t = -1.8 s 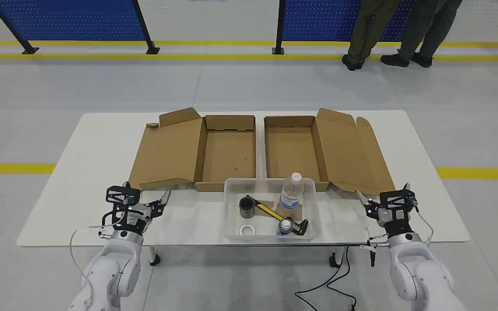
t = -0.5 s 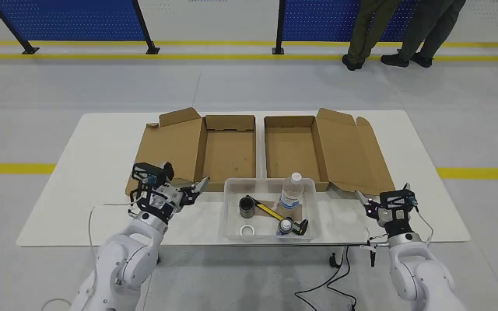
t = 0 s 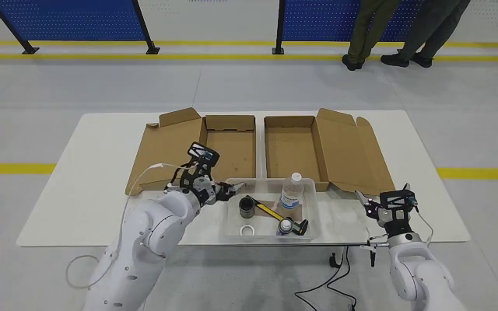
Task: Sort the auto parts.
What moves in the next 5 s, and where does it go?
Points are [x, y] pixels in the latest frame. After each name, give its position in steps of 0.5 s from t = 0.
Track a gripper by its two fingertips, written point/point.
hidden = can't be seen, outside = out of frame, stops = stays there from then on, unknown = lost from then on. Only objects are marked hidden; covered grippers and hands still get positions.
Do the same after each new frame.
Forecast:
left gripper: [212, 165]/[245, 184] [236, 180]/[261, 191] [239, 186]/[257, 196] [241, 193]/[254, 200] [242, 195]/[252, 201] [243, 197]/[251, 203] [243, 199]/[251, 204] [243, 200]/[250, 205] [244, 201]/[249, 205] [244, 199]/[249, 203] [242, 196]/[248, 200]

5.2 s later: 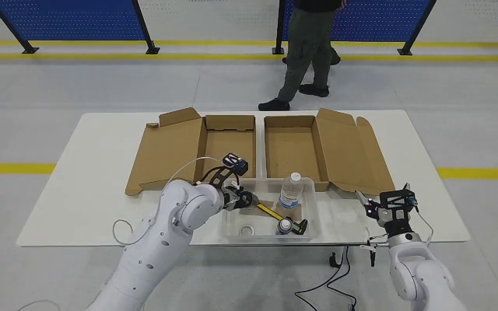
black metal cylinder: [247, 200] [244, 186] [235, 161] [226, 151] [221, 156] [219, 157] hidden hidden hidden [216, 161] [216, 161]
left gripper: [241, 195]/[247, 200] [236, 181]/[242, 186] [229, 156]/[235, 160] [221, 147]/[228, 150] [216, 152]/[222, 155] [213, 152]/[224, 155] [210, 149]/[234, 153] [207, 135]/[243, 141] [221, 150]/[258, 161] [239, 168]/[275, 183] [257, 169]/[293, 187]

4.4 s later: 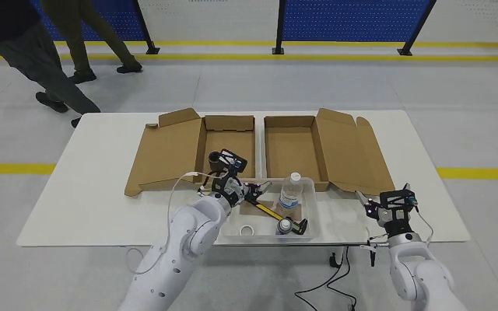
clear plastic bottle: [291, 191] [291, 191] [291, 191] [292, 191] [292, 191] [290, 190] [288, 187] [282, 180] [271, 166] [241, 154] [224, 157]
left gripper: [236, 167]/[272, 183] [254, 169]/[289, 186] [272, 171]/[307, 190] [283, 172]/[314, 188] [285, 172]/[308, 181] [285, 169]/[304, 175] [282, 163]/[301, 169] [276, 153]/[294, 159] [263, 135]/[280, 145] [233, 124]/[248, 134] [216, 130]/[230, 139]

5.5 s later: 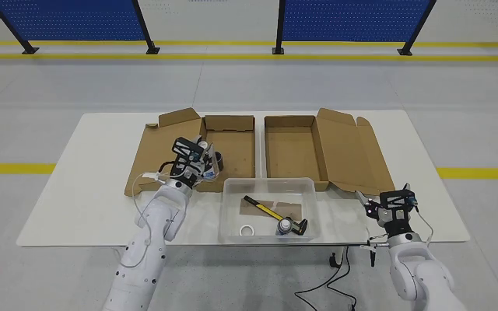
left gripper: [199, 136]/[212, 145] [201, 135]/[214, 143] [203, 139]/[216, 146] [195, 139]/[222, 153] [196, 135]/[231, 152] [200, 139]/[237, 161] [183, 153]/[220, 175] [162, 167]/[200, 188] [151, 174]/[191, 194] stops
right gripper: [356, 190]/[408, 183] [356, 190]/[408, 183] [356, 190]/[408, 183] [356, 190]/[408, 183] [356, 190]/[408, 183] [356, 190]/[408, 183] [356, 190]/[408, 183] [356, 190]/[408, 183] [348, 189]/[400, 180] [330, 186]/[380, 170] [307, 182]/[353, 162]

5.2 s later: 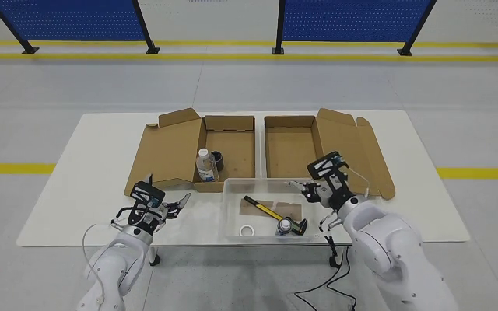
right gripper: [288, 182]/[332, 161] [271, 190]/[312, 168] [272, 204]/[310, 181] [275, 211]/[312, 187] [273, 218]/[306, 195] [273, 225]/[300, 204] [276, 228]/[298, 210] [277, 230]/[296, 216] [277, 229]/[294, 218] stops

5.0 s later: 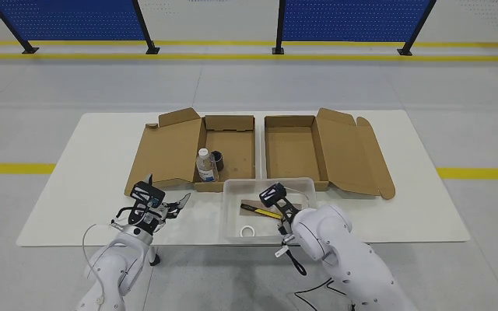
small blue spray can: [286, 224] [282, 200] [275, 202] [270, 177] [258, 153] [253, 148] [254, 149] [254, 149] [254, 149] [252, 152] [250, 157]
right gripper: [279, 228]/[292, 218] [275, 204]/[289, 193] [271, 207]/[281, 195] [263, 180]/[274, 170] [252, 155]/[262, 146] [248, 150]/[257, 140] [250, 150]/[258, 141] [250, 150]/[258, 141] [250, 150]/[258, 141] [248, 153]/[257, 144] [245, 158]/[254, 149]

